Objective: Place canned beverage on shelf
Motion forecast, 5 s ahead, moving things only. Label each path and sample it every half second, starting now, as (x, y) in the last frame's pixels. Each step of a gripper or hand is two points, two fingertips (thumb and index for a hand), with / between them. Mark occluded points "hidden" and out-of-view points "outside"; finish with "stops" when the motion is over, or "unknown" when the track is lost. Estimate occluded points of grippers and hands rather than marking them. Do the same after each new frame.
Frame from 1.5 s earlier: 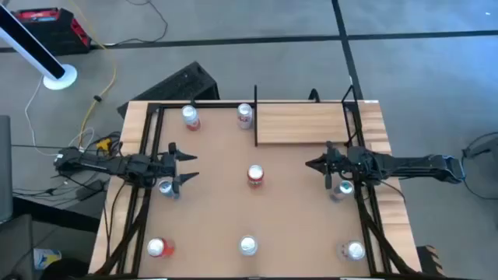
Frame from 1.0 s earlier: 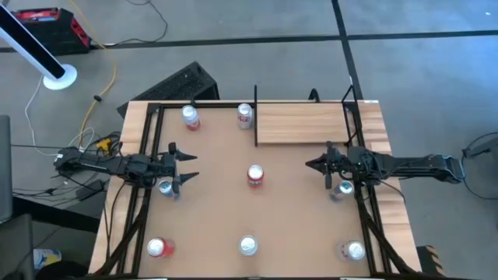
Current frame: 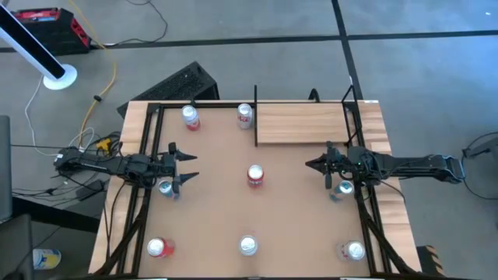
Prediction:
robot's left gripper: (198, 159)/(199, 173) (198, 159)/(199, 173) (198, 159)/(199, 173) (198, 159)/(199, 173) (198, 159)/(199, 173) (198, 159)/(199, 172) (191, 145)/(197, 156) (192, 146)/(194, 161) (191, 145)/(194, 160) (193, 150)/(195, 165) (194, 151)/(196, 166)
robot's right gripper: (306, 164)/(306, 163) (306, 164)/(306, 163) (306, 164)/(306, 163) (306, 164)/(306, 163) (306, 164)/(306, 163) (306, 164)/(306, 163) (306, 154)/(306, 153) (313, 153)/(313, 152) (318, 166)/(318, 164) (336, 173)/(339, 168) (338, 175)/(345, 164)

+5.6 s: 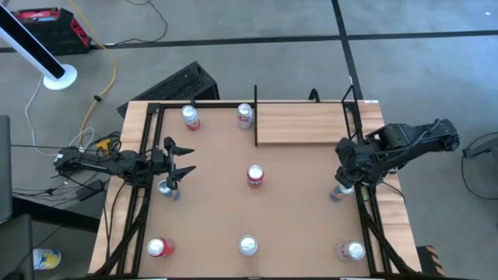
slim blue and silver can: (342, 191) (342, 191) (342, 191) (342, 191) (342, 191) (331, 180) (307, 140) (279, 109) (276, 111) stops
human hand: outside outside outside outside outside outside outside (272, 274)/(317, 267) (278, 276)/(313, 264) (284, 278)/(308, 260) (269, 271)/(317, 266)
robot's right gripper: (338, 178)/(347, 165) (341, 185)/(352, 173) (342, 191)/(354, 179) (342, 193)/(353, 182) (343, 193)/(351, 183) (336, 178)/(343, 168) (311, 138)/(314, 126) (285, 111)/(285, 99) (278, 114)/(278, 103) (277, 115)/(278, 101) (279, 110)/(283, 95)

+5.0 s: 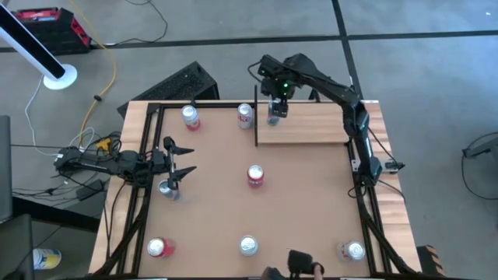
slim blue and silver can: (274, 113) (274, 113) (274, 113) (274, 113) (274, 113) (272, 107) (271, 106) stops
robot's right gripper: (279, 110)/(283, 95) (289, 127)/(294, 116) (275, 134)/(279, 123) (276, 124)/(276, 123) (276, 125)/(276, 125) (278, 114)/(278, 113) (274, 115)/(274, 115) (275, 111)/(275, 111) stops

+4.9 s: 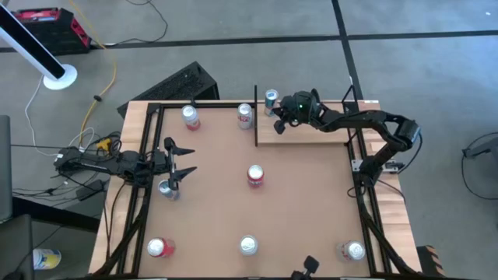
robot's right gripper: (272, 110)/(272, 109) (272, 107)/(272, 107) (267, 133)/(267, 133) (261, 199)/(261, 199) (241, 227)/(240, 224) (242, 224)/(240, 217) (247, 223)/(243, 205) (286, 213)/(289, 197) (255, 247)/(248, 228) (254, 252)/(244, 235) (250, 254)/(241, 236)

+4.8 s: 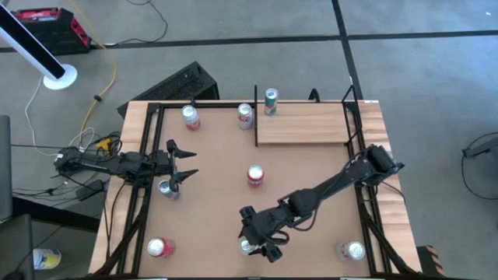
silver and red soda can: (248, 245) (248, 245) (248, 245) (248, 245) (248, 245) (248, 245) (249, 245) (249, 245) (253, 234) (257, 224) (256, 223)
robot's right gripper: (249, 256)/(240, 239) (251, 253)/(243, 236) (252, 253)/(244, 235) (252, 253)/(244, 236) (253, 256)/(245, 238) (252, 254)/(245, 236) (252, 254)/(245, 236) (252, 252)/(245, 237) (254, 236)/(250, 222) (262, 221)/(259, 207) (261, 226)/(259, 207)

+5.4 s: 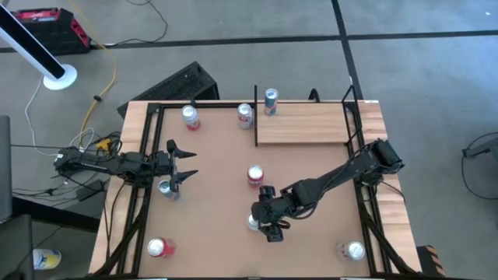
silver and red soda can: (254, 222) (252, 222) (261, 203) (286, 173) (293, 132) (295, 123) stops
robot's right gripper: (258, 228)/(256, 209) (256, 227)/(254, 210) (264, 210)/(263, 194) (288, 176)/(290, 162) (293, 134)/(298, 122) (295, 124)/(301, 114) (295, 124)/(302, 113) (295, 124)/(302, 113) (295, 124)/(302, 113) (295, 122)/(305, 110) (295, 120)/(305, 107)

